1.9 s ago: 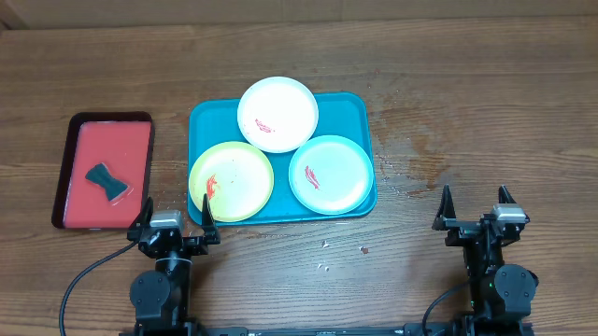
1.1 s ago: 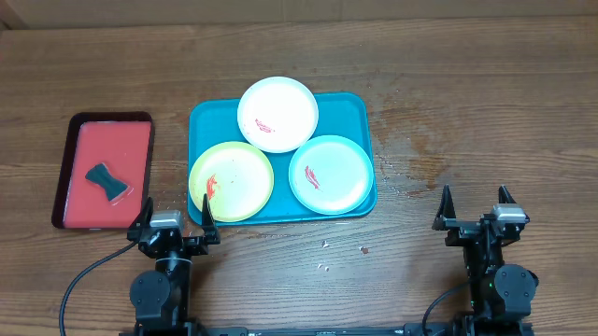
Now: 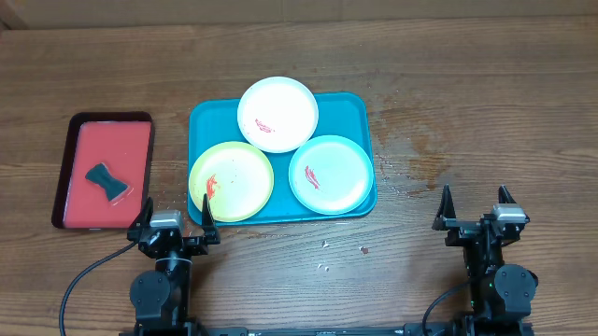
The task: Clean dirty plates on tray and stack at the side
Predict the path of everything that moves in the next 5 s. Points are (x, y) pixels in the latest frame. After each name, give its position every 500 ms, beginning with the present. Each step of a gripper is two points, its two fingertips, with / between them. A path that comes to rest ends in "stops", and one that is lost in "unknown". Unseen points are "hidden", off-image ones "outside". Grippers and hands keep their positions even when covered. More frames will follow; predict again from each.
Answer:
robot's left gripper: (150, 202)/(201, 197) (150, 202)/(201, 197) (150, 202)/(201, 197) (150, 199)/(202, 195) (138, 189)/(202, 194) (146, 146)/(209, 160) (104, 119)/(161, 108) (53, 161)/(93, 126) (84, 181)/(117, 152) (95, 181)/(110, 165) (97, 205)/(127, 174)

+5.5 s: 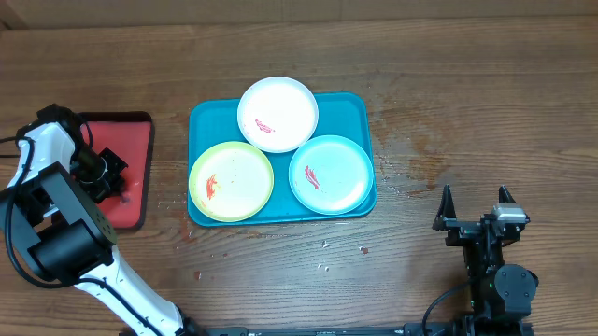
green and pink sponge: (109, 184) (108, 180) (108, 179) (109, 180) (110, 178) (110, 181) (110, 184) (113, 182) (114, 181) (115, 181) (105, 168)
robot's left gripper: (118, 192)/(118, 192) (89, 183)/(118, 153) (96, 190)/(119, 166) (118, 188)/(119, 188) (95, 188)/(124, 157) (96, 175)/(99, 172) (102, 204)/(130, 176) (112, 193)/(130, 174) (100, 186)/(128, 157) (102, 191)/(121, 173) (103, 169)/(103, 169)

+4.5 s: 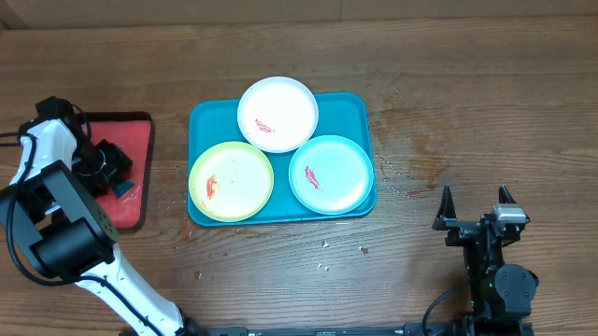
green and pink sponge: (115, 181) (105, 168) (92, 146) (86, 154) (81, 163) hidden hidden hidden (103, 165) (92, 131) (192, 166)
robot's left gripper: (102, 191)/(121, 173) (103, 169)/(103, 169) (90, 147)/(90, 147) (55, 109)/(56, 109) (71, 159)/(71, 159) (61, 118)/(61, 118) (45, 133)/(46, 133) (90, 164)/(90, 164) (63, 134)/(63, 134) (81, 118)/(82, 118) (197, 160)/(197, 160)

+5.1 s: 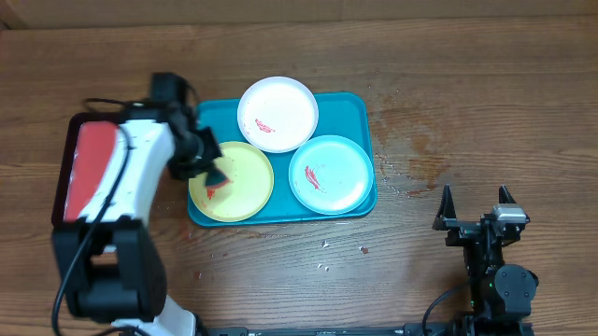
green and pink sponge: (212, 173) (237, 177) stops
robot's left gripper: (213, 165)/(213, 165) (216, 178)/(250, 165) (167, 127)/(210, 106) (145, 134)/(190, 112) (146, 137)/(190, 114) (147, 138)/(192, 116) (149, 139)/(193, 117) (150, 141)/(194, 119) (155, 140)/(193, 121) (195, 146)/(219, 134) (221, 166)/(240, 157)
robot's right gripper: (448, 186)/(500, 188) (448, 186)/(500, 188) (448, 186)/(500, 188) (450, 193)/(510, 176) (453, 137)/(517, 111) (355, 110)/(374, 107) (275, 126)/(298, 120) (262, 163)/(274, 160) (267, 168)/(278, 165) stops

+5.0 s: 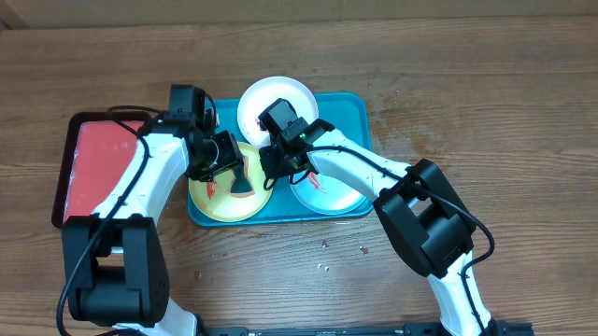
green and pink sponge: (239, 176) (239, 176) (221, 179) (206, 178) (215, 181) (198, 186) (226, 169) (213, 172) (171, 159) (102, 170) (75, 175)
yellow plate: (231, 181) (231, 181) (230, 181) (230, 181) (229, 181) (225, 182) (224, 178) (226, 178) (226, 172) (211, 134) (215, 115)
robot's left gripper: (221, 166)/(240, 157) (233, 176)/(245, 170) (216, 184)/(216, 184) (201, 158)/(202, 158) (216, 179)/(216, 179) (185, 183)/(185, 183) (234, 163)/(234, 162) (197, 175)/(198, 174) (158, 130)/(158, 130) (68, 161)/(68, 161) (57, 166)/(57, 166)
robot's right gripper: (269, 168)/(277, 166) (269, 168)/(277, 166) (270, 169)/(278, 167) (270, 168)/(278, 166) (269, 168)/(278, 166) (267, 170)/(275, 168) (267, 170)/(275, 168) (268, 170)/(274, 168) (270, 163)/(270, 163) (256, 120)/(256, 120) (237, 98)/(237, 98)

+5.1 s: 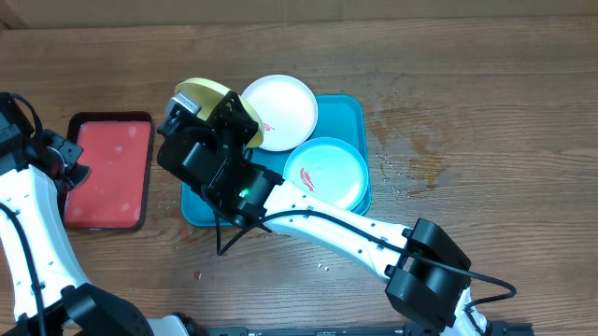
yellow plate: (219, 114) (229, 144) (227, 141) (355, 98) (406, 113) (416, 117) stops
white plate: (278, 113) (278, 113) (278, 113) (278, 113) (278, 113) (278, 113) (277, 113) (263, 117) (232, 126) stops
robot's left gripper: (57, 166)/(57, 166) (57, 167)/(57, 166) (58, 167)/(58, 167) (59, 166)/(60, 166) (60, 166)/(60, 166) (61, 165)/(62, 164) (62, 164)/(62, 164) (64, 163)/(64, 162) (64, 163)/(64, 162) (65, 163)/(65, 163) (71, 160)/(71, 160)
robot's right gripper: (239, 98)/(239, 97) (244, 118)/(244, 118) (262, 107)/(262, 107) (440, 90)/(440, 90) (458, 113)/(463, 115) (404, 84)/(420, 89) (306, 99)/(331, 93) (277, 142)/(301, 131) (255, 113)/(284, 97) (264, 114)/(287, 103) (261, 117)/(273, 111)

